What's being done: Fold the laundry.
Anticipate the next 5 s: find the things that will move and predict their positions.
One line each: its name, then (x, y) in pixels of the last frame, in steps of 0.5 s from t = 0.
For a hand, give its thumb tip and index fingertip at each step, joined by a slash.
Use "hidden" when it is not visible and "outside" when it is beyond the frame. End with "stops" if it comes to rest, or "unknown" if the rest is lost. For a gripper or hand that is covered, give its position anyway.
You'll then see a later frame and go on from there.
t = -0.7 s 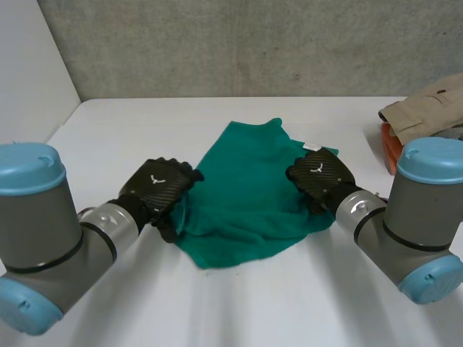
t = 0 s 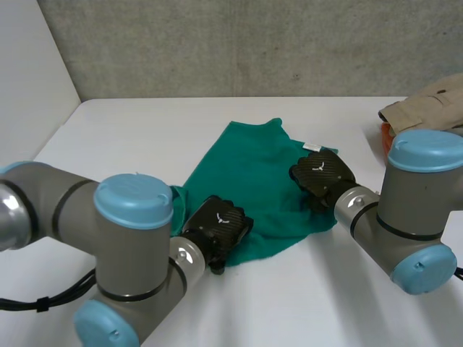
green towel: (247, 192) (226, 177) (205, 162) (199, 191) (205, 198) (204, 198) (202, 193) (209, 195) (218, 195) (222, 191) (209, 100)
left robot hand: (218, 271)/(250, 226) (179, 198)/(197, 169) (139, 126)/(144, 112) (113, 188)/(123, 159) (109, 220)/(121, 183) (107, 225)/(120, 190) (113, 228)/(128, 187) (115, 231)/(133, 187) (108, 242)/(130, 204) (119, 231)/(135, 206) outside
right robot hand: (315, 208)/(295, 181) (297, 178)/(281, 156) (279, 147)/(268, 132) (271, 191)/(247, 152) (298, 214)/(269, 174) (297, 211)/(274, 184) (301, 178)/(285, 160) (331, 174)/(319, 158) (346, 191)/(333, 175) (350, 195)/(335, 178) outside

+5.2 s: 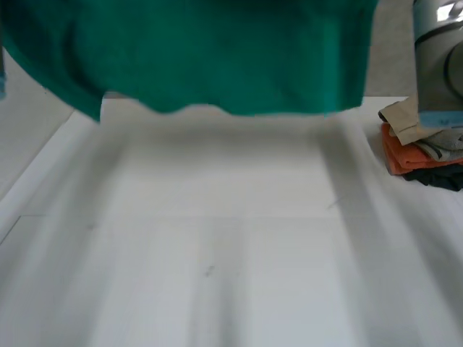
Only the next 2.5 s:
green towel: (199, 40) (233, 165) (233, 168) (231, 113) (230, 59) (228, 4)
left robot hand: outside (116, 190)/(124, 175) (100, 200)/(106, 181) outside outside outside
right robot hand: outside (359, 163)/(347, 145) (367, 175)/(357, 157) (376, 123)/(366, 105) (385, 71)/(376, 54) (394, 19)/(386, 2)

